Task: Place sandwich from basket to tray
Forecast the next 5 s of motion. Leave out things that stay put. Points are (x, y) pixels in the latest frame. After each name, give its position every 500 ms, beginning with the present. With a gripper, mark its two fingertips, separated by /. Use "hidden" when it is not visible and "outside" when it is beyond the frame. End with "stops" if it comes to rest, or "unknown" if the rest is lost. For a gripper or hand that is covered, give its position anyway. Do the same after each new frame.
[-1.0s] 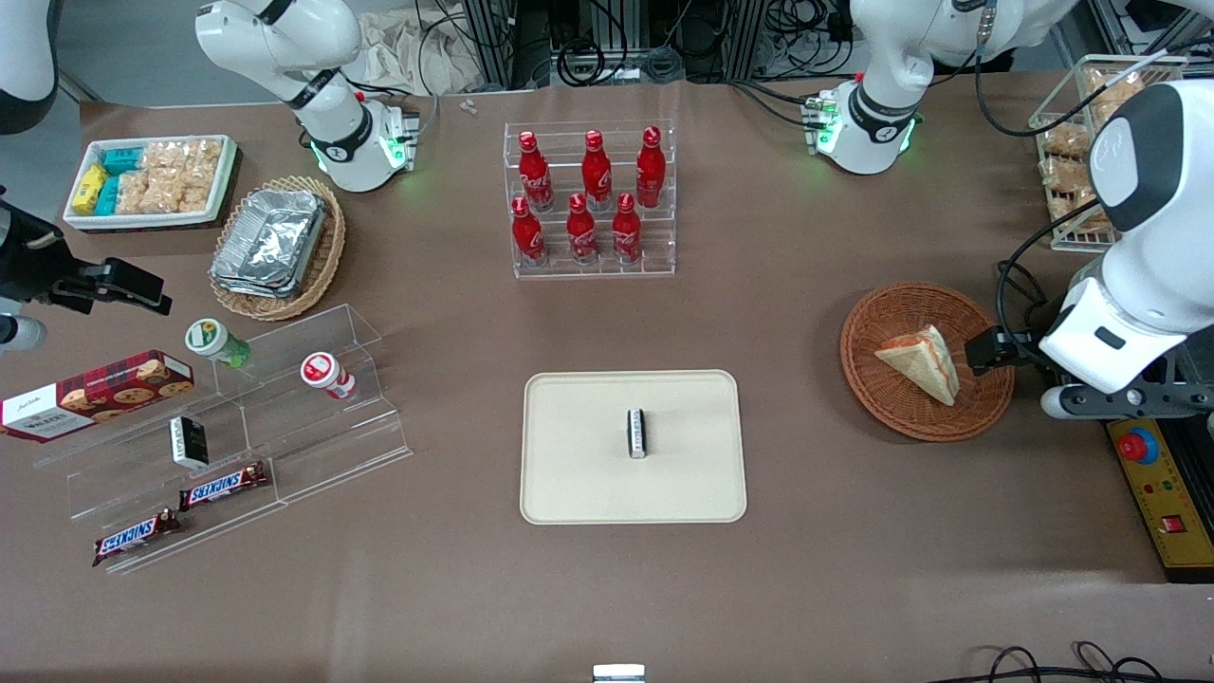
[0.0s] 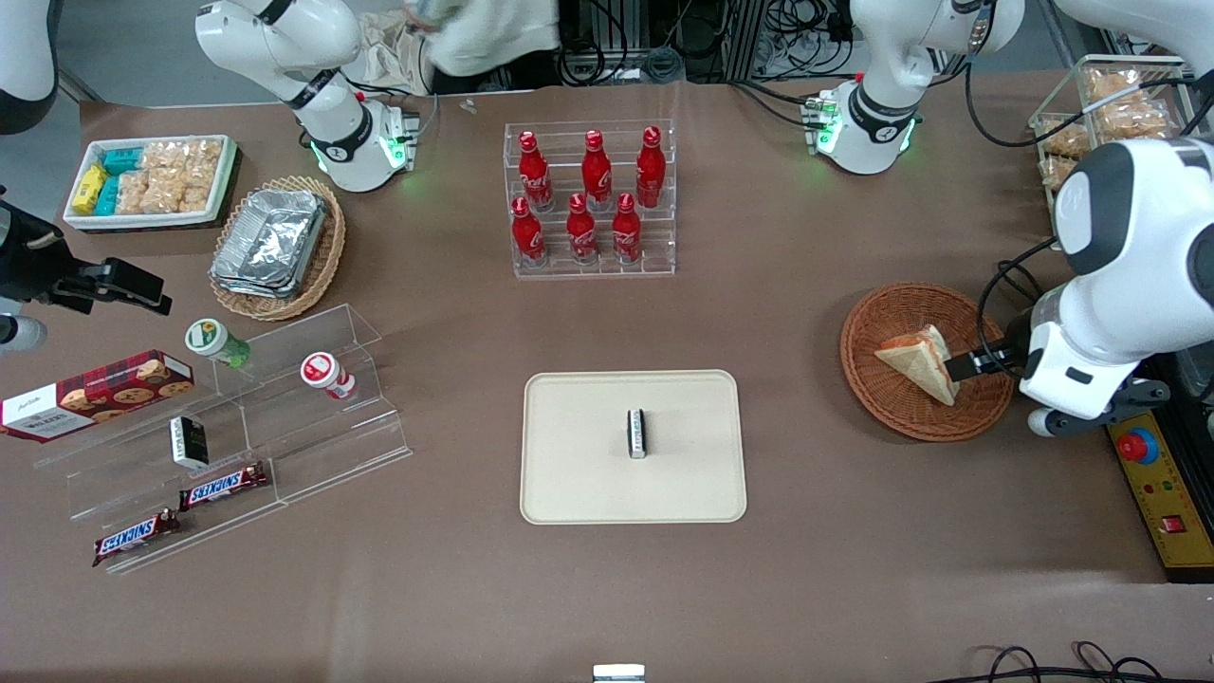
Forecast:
triangular sandwich: (922, 360) (922, 360) (922, 360) (922, 360) (922, 361) (922, 362) (926, 360) (932, 356) (876, 357) hidden hidden
gripper: (956, 373)/(1018, 351) (937, 380)/(985, 351) (931, 374)/(970, 343) (925, 374)/(956, 337) (920, 375)/(946, 336) (921, 371)/(933, 352) (923, 366)/(930, 357) (981, 350)/(989, 344) (871, 348)/(882, 346) (708, 389)/(718, 388) (709, 424)/(718, 424)

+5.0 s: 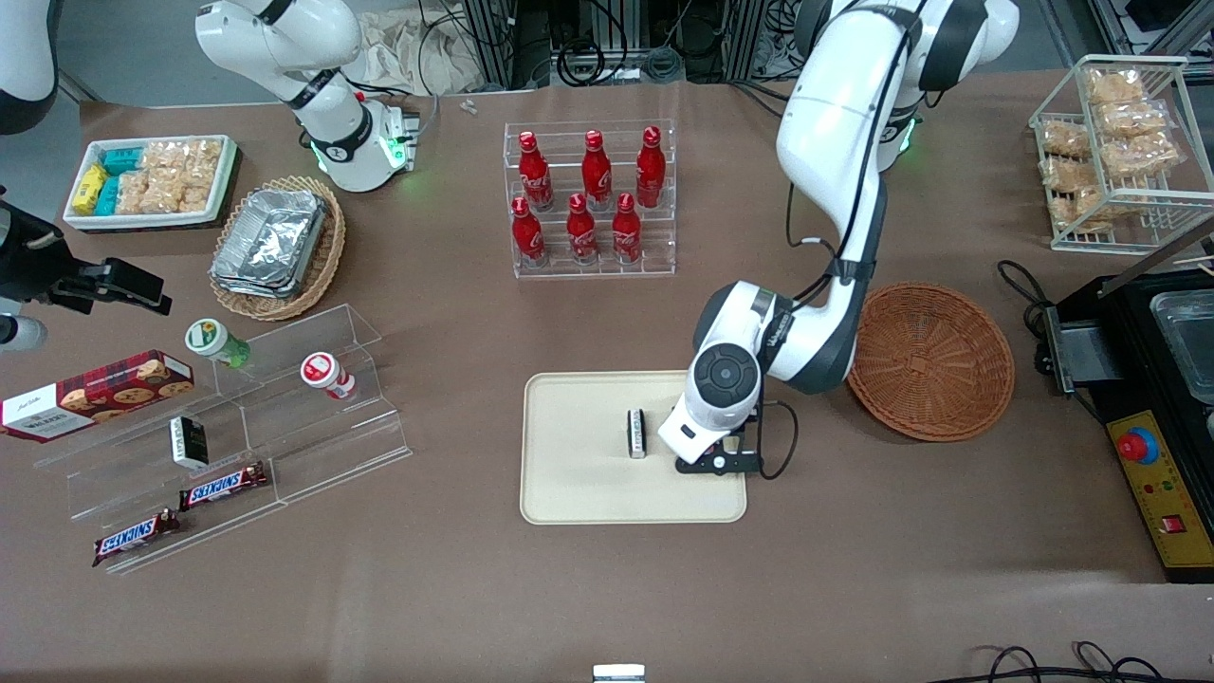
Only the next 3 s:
gripper: (709, 425)/(718, 425) (707, 438)/(737, 438) (715, 443)/(770, 440) (831, 424)/(893, 414) (900, 355)/(970, 347) (967, 343)/(1042, 343) (1002, 357)/(1078, 349)

